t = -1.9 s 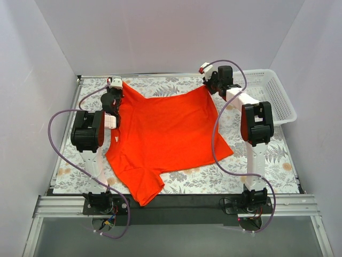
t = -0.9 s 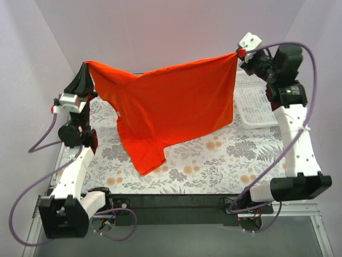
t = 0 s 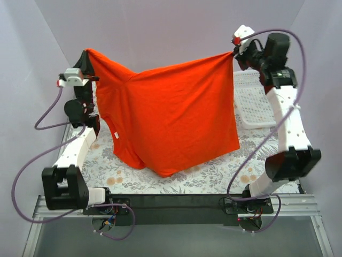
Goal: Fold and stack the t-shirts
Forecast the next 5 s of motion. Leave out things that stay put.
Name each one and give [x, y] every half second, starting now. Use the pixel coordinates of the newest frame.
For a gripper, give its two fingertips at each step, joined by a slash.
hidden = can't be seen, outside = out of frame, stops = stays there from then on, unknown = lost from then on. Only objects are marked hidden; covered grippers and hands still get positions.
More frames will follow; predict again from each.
orange t-shirt: [168, 114] [169, 129] [160, 82] [169, 117] [169, 147] [167, 150] [166, 147] stops
robot's left gripper: [91, 51]/[91, 51] [114, 84]/[114, 84] [94, 57]/[94, 57] [36, 97]/[36, 97] [100, 64]/[100, 64] [121, 91]/[121, 91] [118, 85]/[118, 85] [120, 93]/[120, 93] [119, 98]/[119, 98] [119, 100]/[119, 100] [120, 104]/[120, 104]
robot's right gripper: [230, 54]/[230, 54] [201, 88]/[201, 88] [226, 49]/[226, 49] [322, 21]/[322, 21] [227, 69]/[227, 69] [205, 94]/[205, 94] [205, 85]/[205, 85] [208, 90]/[208, 90] [210, 90]/[210, 90] stops

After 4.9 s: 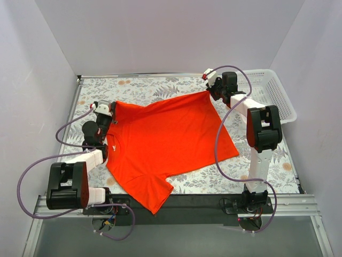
robot's left gripper: [120, 104]/[120, 104] [121, 108]/[121, 108] [122, 111]/[122, 111] [121, 112]/[121, 112] [125, 116]/[125, 116] [126, 118]/[126, 118] [126, 120]/[126, 120] [120, 121]/[130, 118] [126, 124]/[134, 113] [133, 132]/[139, 124] [138, 131]/[139, 130]
robot's right gripper: [211, 91]/[211, 91] [211, 91]/[211, 91] [212, 95]/[212, 95] [213, 97]/[213, 97] [214, 102]/[214, 101] [217, 112]/[228, 99] [211, 115]/[222, 103] [211, 116]/[221, 105] [209, 119]/[219, 109] [206, 123]/[216, 114] [206, 123]/[216, 114]

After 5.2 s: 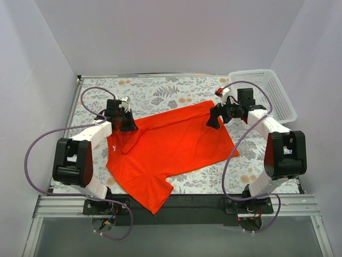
robot's left gripper: [141, 128]/[141, 128] [147, 146]/[154, 137] [138, 138]/[145, 131] [139, 141]/[143, 137] [139, 142]/[140, 141] [142, 148]/[147, 146] [136, 142]/[144, 139] [139, 146]/[140, 145] [144, 150]/[150, 148] [116, 124]/[121, 114] [111, 125]/[111, 117]

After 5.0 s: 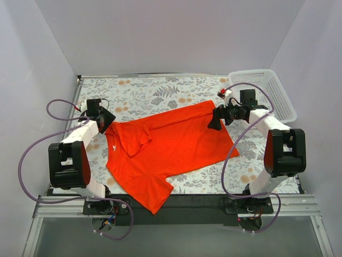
robot's left gripper: [110, 125]/[111, 117] [112, 124]/[112, 122] [112, 122]/[112, 122] [113, 123]/[113, 123] [106, 129]/[106, 129] [100, 135]/[100, 124] [111, 124]/[111, 113] [129, 145]/[130, 133] [120, 139]/[122, 128] [108, 139]/[109, 127] [124, 134]/[129, 125]
robot's right gripper: [208, 125]/[218, 117] [208, 126]/[217, 119] [209, 105]/[215, 101] [208, 110]/[208, 109] [210, 107]/[210, 107] [209, 107]/[211, 107] [205, 107]/[212, 100] [209, 180]/[201, 166] [180, 200]/[171, 193] [161, 206]/[155, 201] [158, 187]/[158, 187]

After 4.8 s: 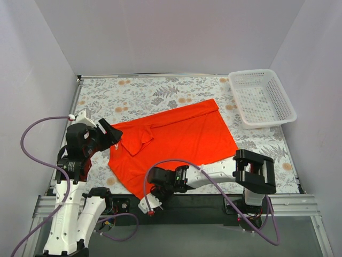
orange t-shirt: [169, 148] [170, 144] [172, 142] [172, 142] [172, 142] [172, 142] [172, 142] [172, 141] [172, 141] [171, 140] [170, 138]
robot's left gripper: [117, 138]/[120, 127] [142, 142]/[147, 142] [154, 168]/[156, 172] [157, 167]/[161, 170] [154, 162]/[159, 167] [157, 166]/[157, 166] [154, 169]/[154, 169] [151, 169]/[151, 169] [149, 168]/[149, 168] [147, 161]/[147, 161] [148, 155]/[148, 155]
robot's right gripper: [158, 200]/[158, 200] [157, 173]/[157, 173] [159, 164]/[159, 164] [159, 163]/[159, 163] [160, 162]/[160, 162] [160, 162]/[160, 162] [192, 159]/[189, 140] [228, 156]/[227, 147] [236, 159]/[235, 153] [235, 153]/[235, 153] [228, 129]/[228, 129]

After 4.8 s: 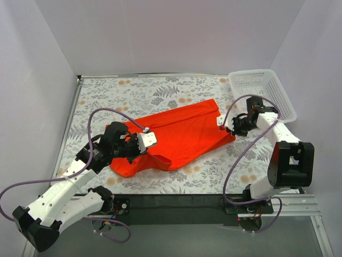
robot's left gripper: [148, 159]/[148, 159] [144, 143]/[144, 143] [143, 133]/[143, 133] [140, 131]/[140, 131] [137, 130]/[137, 130] [134, 135]/[134, 135] [134, 133]/[134, 133] [134, 129]/[134, 129] [135, 129]/[135, 129] [136, 128]/[136, 128] [138, 124]/[138, 124]
robot's right gripper: [230, 133]/[230, 133] [227, 128]/[227, 128] [226, 126]/[226, 126] [226, 122]/[226, 122] [225, 120]/[225, 120] [220, 120]/[220, 120] [221, 119]/[221, 119] [222, 119]/[222, 119] [223, 119]/[223, 119] [220, 120]/[222, 115] [209, 130]/[211, 124]

